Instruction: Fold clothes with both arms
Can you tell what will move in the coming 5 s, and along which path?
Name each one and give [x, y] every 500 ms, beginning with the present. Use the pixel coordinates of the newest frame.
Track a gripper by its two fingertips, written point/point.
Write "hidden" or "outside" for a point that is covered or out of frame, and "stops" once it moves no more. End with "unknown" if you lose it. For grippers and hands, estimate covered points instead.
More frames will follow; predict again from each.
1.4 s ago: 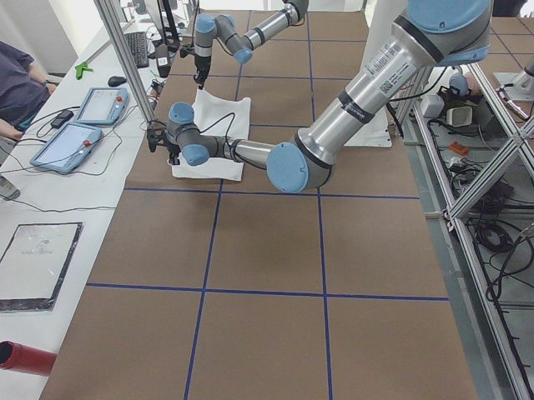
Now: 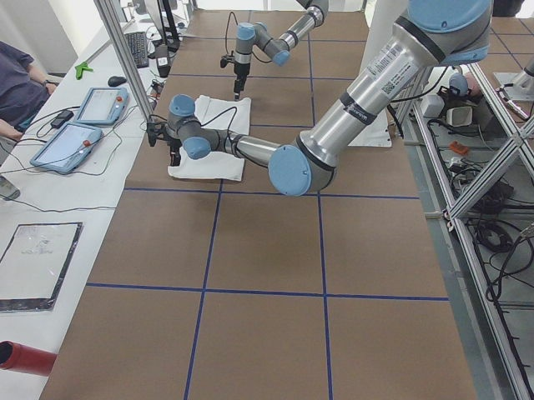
white cloth: [214, 138] [214, 138] [214, 137] [218, 134] [234, 124] [250, 114] [265, 106] [277, 104] [289, 102] [297, 100] [297, 100]
robot's left gripper: [173, 165]/[171, 147] [174, 163]/[171, 144] [174, 163]/[172, 144] [174, 163]/[172, 144] [174, 162]/[172, 143] [174, 161]/[172, 143] [175, 160]/[173, 141] [176, 161]/[174, 141] [178, 157]/[176, 138] [206, 143]/[203, 124] [261, 135]/[253, 118]
robot's right gripper: [237, 99]/[242, 92] [247, 107]/[251, 99] [248, 106]/[250, 103] [244, 99]/[245, 99] [255, 86]/[255, 86] [284, 75]/[285, 74] [320, 77]/[320, 76] [344, 78]/[344, 77] [341, 79]/[342, 72] [320, 74]/[322, 63] [297, 59]/[299, 50]

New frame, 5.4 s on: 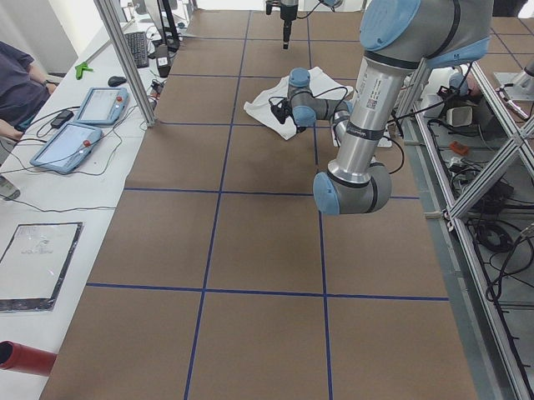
white cloth: [297, 100] [297, 100] [297, 100] [297, 100] [296, 100] [295, 100] [284, 106] [271, 113] [259, 119] [252, 121] [245, 123]
robot's left gripper: [296, 133]/[286, 119] [298, 139]/[288, 126] [293, 139]/[285, 128] [291, 140]/[284, 131] [289, 136]/[285, 131] [285, 132]/[284, 132] [265, 133]/[265, 133] [239, 138]/[239, 137] [211, 137]/[211, 137] [195, 138]/[195, 137] [191, 134]/[191, 133]

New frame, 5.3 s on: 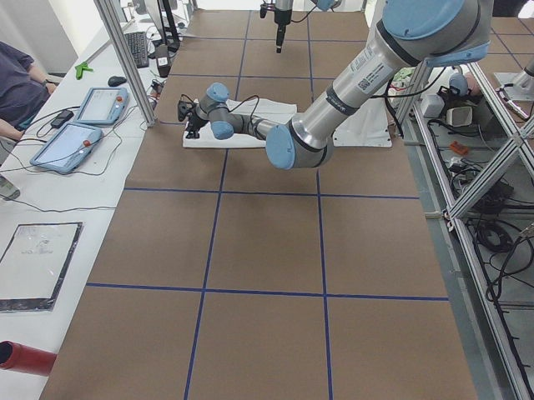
robot's left gripper: [188, 137]/[188, 132] [182, 142]/[182, 125] [196, 147]/[196, 130] [214, 138]/[215, 119] [231, 134]/[232, 115] [235, 136]/[235, 117] stops
robot's right gripper: [280, 54]/[282, 45] [277, 63]/[279, 55] [272, 78]/[273, 69] [260, 95]/[262, 84] [251, 111]/[252, 99] [251, 114]/[253, 102] [252, 114]/[253, 101] [252, 114]/[253, 101] [252, 114]/[253, 101] [253, 113]/[254, 100] [252, 110]/[253, 96]

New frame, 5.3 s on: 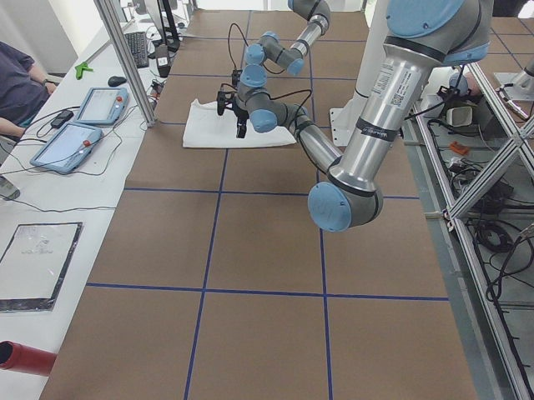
robot's left gripper: [238, 137]/[239, 118] [240, 136]/[241, 117] [242, 134]/[242, 115] [242, 133]/[242, 114] [242, 135]/[242, 116] [242, 135]/[242, 116] [242, 136]/[242, 117] [242, 135]/[242, 116] [251, 134]/[249, 115] [280, 139]/[275, 122] [297, 145]/[290, 129]
robot's right gripper: [252, 108]/[253, 94] [252, 97]/[252, 83] [253, 91]/[253, 78] [262, 99]/[260, 86] [270, 107]/[267, 93] [270, 108]/[268, 94] [271, 103]/[268, 89] [274, 96]/[272, 82] [277, 92]/[274, 79] [280, 88]/[278, 77] [281, 86]/[279, 75]

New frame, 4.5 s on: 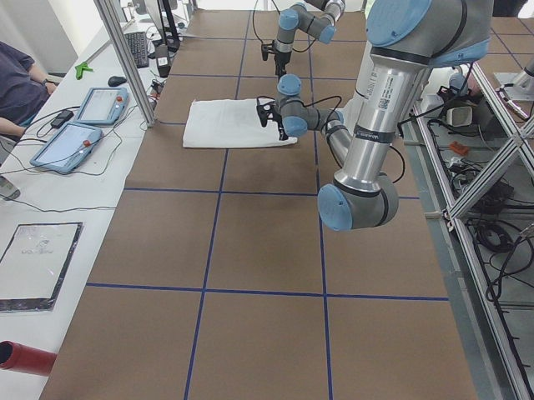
robot's left gripper: [280, 139]/[274, 122] [297, 144]/[290, 129] [295, 146]/[288, 131] [293, 148]/[287, 135] [292, 145]/[288, 137] [291, 143]/[289, 138] [290, 137]/[290, 137] stops
robot's right gripper: [280, 88]/[277, 77] [281, 86]/[279, 75] [281, 86]/[279, 75] [281, 86]/[279, 75] [280, 86]/[278, 75] [280, 86]/[279, 75] [283, 89]/[283, 78] [285, 99]/[292, 89] [284, 106]/[295, 98] [288, 112]/[299, 103] [288, 113]/[299, 104]

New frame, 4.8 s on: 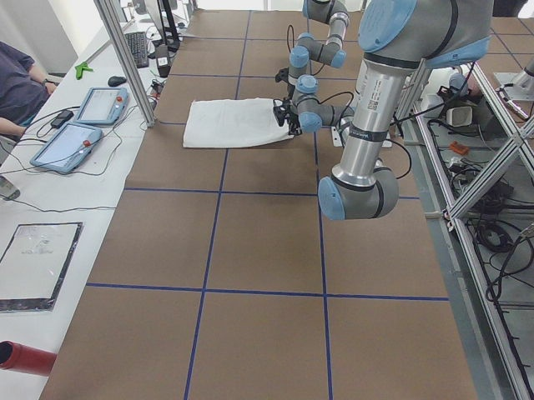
white cloth: [239, 123] [239, 123] [240, 122] [241, 122] [244, 122] [253, 122] [261, 123] [276, 124] [279, 125] [274, 125] [269, 125]
robot's left gripper: [290, 134]/[290, 134] [290, 134]/[290, 134] [290, 134]/[290, 134] [290, 135]/[290, 134] [290, 134]/[290, 134] [293, 126]/[292, 126] [308, 120]/[308, 120] [331, 113]/[331, 113] [330, 109]/[330, 109] [309, 105]/[309, 104] [286, 109]/[286, 109]
robot's right gripper: [288, 113]/[299, 103] [288, 113]/[299, 104] [289, 113]/[298, 105] [291, 112]/[296, 108] [291, 111]/[292, 110] [291, 106]/[292, 105] [305, 100]/[306, 99] [323, 93]/[324, 92] [315, 91]/[316, 90] [294, 87]/[294, 87] [271, 90]/[272, 89]

